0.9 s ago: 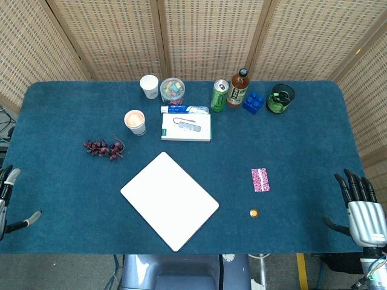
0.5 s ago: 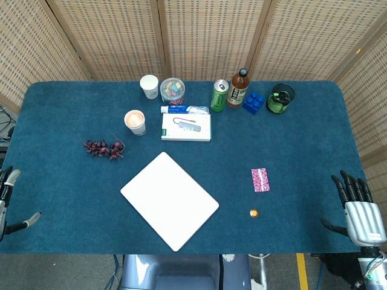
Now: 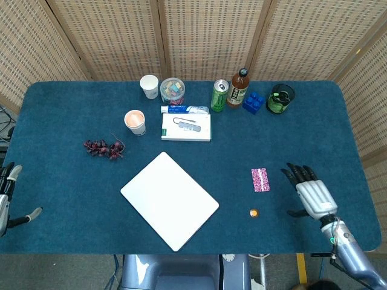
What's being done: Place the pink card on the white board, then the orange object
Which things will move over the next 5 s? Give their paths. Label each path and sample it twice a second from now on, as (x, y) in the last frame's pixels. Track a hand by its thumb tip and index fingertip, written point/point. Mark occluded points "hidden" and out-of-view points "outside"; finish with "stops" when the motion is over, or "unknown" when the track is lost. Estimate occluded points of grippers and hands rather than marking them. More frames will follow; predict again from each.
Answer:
pink patterned card: (260, 180) (260, 180) (260, 180) (260, 180) (261, 181) (247, 180) (207, 193) (189, 200) stops
right robot hand: (287, 211)/(281, 169) (265, 193)/(258, 160) (266, 193)/(259, 163) (265, 193)/(259, 164) (265, 193)/(259, 167) (252, 193)/(246, 164) (214, 205)/(203, 176) (200, 210)/(186, 176) (224, 207)/(208, 173) (255, 216)/(242, 188) (263, 222)/(252, 198)

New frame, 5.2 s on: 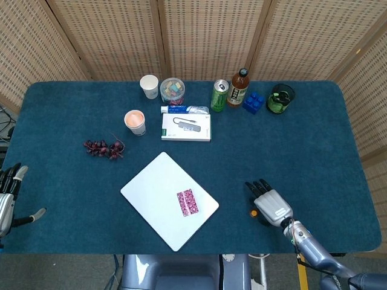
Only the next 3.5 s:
small round orange object: (254, 213) (254, 213) (254, 213) (256, 214) (236, 205) (193, 204) hidden (187, 199)
right robot hand: (261, 221)/(250, 199) (259, 221)/(250, 201) (255, 221)/(247, 204) (257, 220)/(251, 207) (236, 210)/(227, 196) (195, 210)/(183, 193) (190, 207)/(175, 190) (193, 207)/(175, 175)

